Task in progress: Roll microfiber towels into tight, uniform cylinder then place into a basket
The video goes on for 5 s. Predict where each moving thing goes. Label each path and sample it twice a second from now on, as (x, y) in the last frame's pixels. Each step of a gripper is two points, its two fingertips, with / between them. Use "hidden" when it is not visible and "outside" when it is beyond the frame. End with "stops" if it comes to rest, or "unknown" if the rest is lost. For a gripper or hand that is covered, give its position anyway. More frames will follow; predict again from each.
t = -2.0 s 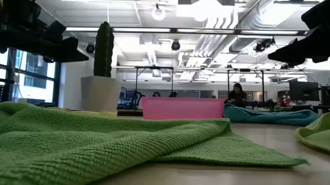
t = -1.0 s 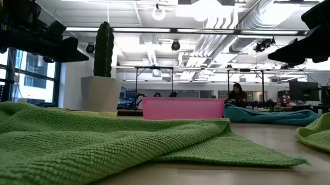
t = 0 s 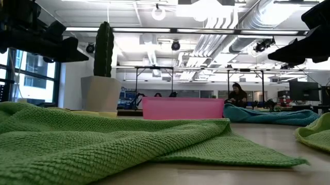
robot's right gripper: (275, 52)/(268, 56) (275, 52)/(268, 56) (275, 52)/(268, 56) (275, 52)/(268, 56) (275, 52)/(268, 56) (259, 60)/(257, 63) (252, 69)/(256, 70) (261, 74)/(268, 74) (265, 75)/(272, 75) (260, 74)/(266, 76) (252, 72)/(257, 78)

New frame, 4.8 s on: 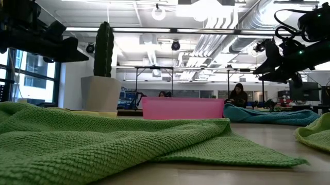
yellow microfiber towel: (75, 114) (75, 114) (75, 114) (75, 114) (75, 114) (75, 114) (75, 114) (75, 114) (75, 114) (73, 114) (65, 114)
robot's left gripper: (83, 53)/(88, 53) (84, 52)/(88, 50) (86, 9)/(87, 3) outside outside outside (134, 21)/(133, 13) (133, 62)/(132, 54) (137, 65)/(137, 56) (101, 110)/(102, 112) (83, 120)/(84, 123)
robot's right gripper: (252, 72)/(257, 78) (247, 65)/(250, 71) (247, 32)/(246, 40) (250, 8)/(248, 17) (224, 3)/(223, 13) outside/(214, 3) (227, 3)/(220, 20) (329, 11)/(305, 44) outside outside outside

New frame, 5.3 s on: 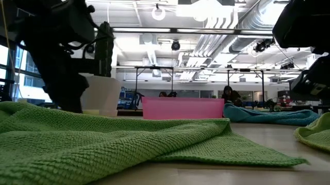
green microfiber towel: (111, 142) (111, 142) (111, 142) (111, 142) (111, 142) (111, 142) (111, 142) (111, 142) (120, 137) (135, 128) (140, 127)
yellow microfiber towel: (61, 114) (29, 114) stops
robot's left gripper: (69, 118)/(72, 121) (18, 106)/(23, 113) (79, 76)/(83, 79) (117, 42)/(116, 32) (114, 53)/(111, 44) (126, 61)/(126, 55) (120, 68)/(117, 58) (108, 41)/(99, 14) (106, 130)/(100, 127) (147, 118)/(149, 122) (162, 91)/(162, 88)
robot's right gripper: outside outside/(329, 113) (313, 71)/(293, 92) outside/(305, 50) outside outside outside (253, 68)/(249, 74) (210, 79)/(206, 85) (212, 85)/(208, 89) (225, 97)/(222, 98)

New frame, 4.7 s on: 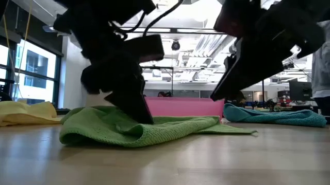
green microfiber towel: (140, 127) (140, 127) (140, 127) (140, 127) (140, 127) (140, 128) (140, 128) (138, 118) (133, 107) (125, 105) (119, 98)
robot's left gripper: (154, 114)/(155, 117) (151, 100)/(155, 95) (128, 110)/(133, 105) (132, 110)/(138, 105) (132, 122)/(137, 117) (146, 113)/(151, 103) (149, 108)/(149, 108) (120, 80)/(120, 80) (96, 34)/(96, 34) (85, 43)/(85, 43) (84, 29)/(84, 29)
robot's right gripper: (215, 96)/(212, 98) (222, 99)/(221, 99) (216, 101)/(216, 101) (215, 100)/(216, 101) (215, 100)/(217, 101) (216, 101)/(217, 101) (216, 101)/(217, 101) (212, 98)/(212, 97) (208, 96)/(212, 98) (226, 114)/(230, 115) (222, 114)/(226, 118)

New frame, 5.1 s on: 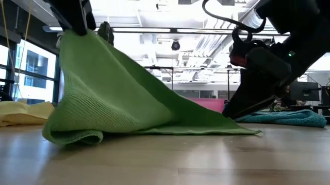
green microfiber towel: (119, 98) (113, 92) (109, 88) (115, 87) (159, 73) (188, 60) (188, 68) (186, 77) (185, 87) (178, 79) (176, 60)
robot's left gripper: (87, 26)/(87, 26) (100, 4)/(100, 4) (98, 3)/(98, 3) (103, 5)/(103, 5) outside outside outside outside (98, 41)/(98, 41) (99, 14)/(99, 14) outside
robot's right gripper: (222, 113)/(225, 117) (214, 120)/(218, 125) (220, 126)/(222, 129) (222, 90)/(222, 91) (221, 35)/(221, 35) outside (218, 7)/(218, 7) (219, 12)/(219, 12) (266, 70)/(266, 70) (265, 51)/(265, 51) (240, 4)/(240, 4)

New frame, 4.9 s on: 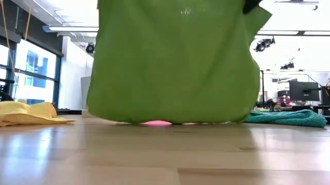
green microfiber towel: (175, 61) (180, 56) (175, 58) (172, 75) (177, 86) (185, 95) (197, 110) (193, 112) (191, 118) (189, 119) (187, 119)
robot's left gripper: outside outside outside (77, 23)/(77, 23) (41, 51)/(41, 51) (80, 62)/(80, 62) (111, 73)/(111, 73) (108, 90)/(108, 90) (118, 90)/(118, 90) stops
robot's right gripper: (243, 10)/(243, 10) (232, 2)/(232, 2) (225, 18)/(225, 18) (248, 49)/(248, 49) (291, 41)/(291, 41) (278, 67)/(278, 67) (256, 83)/(256, 83) (248, 95)/(248, 95) (248, 109)/(248, 109) (247, 110)/(245, 109) (250, 103)/(247, 101)

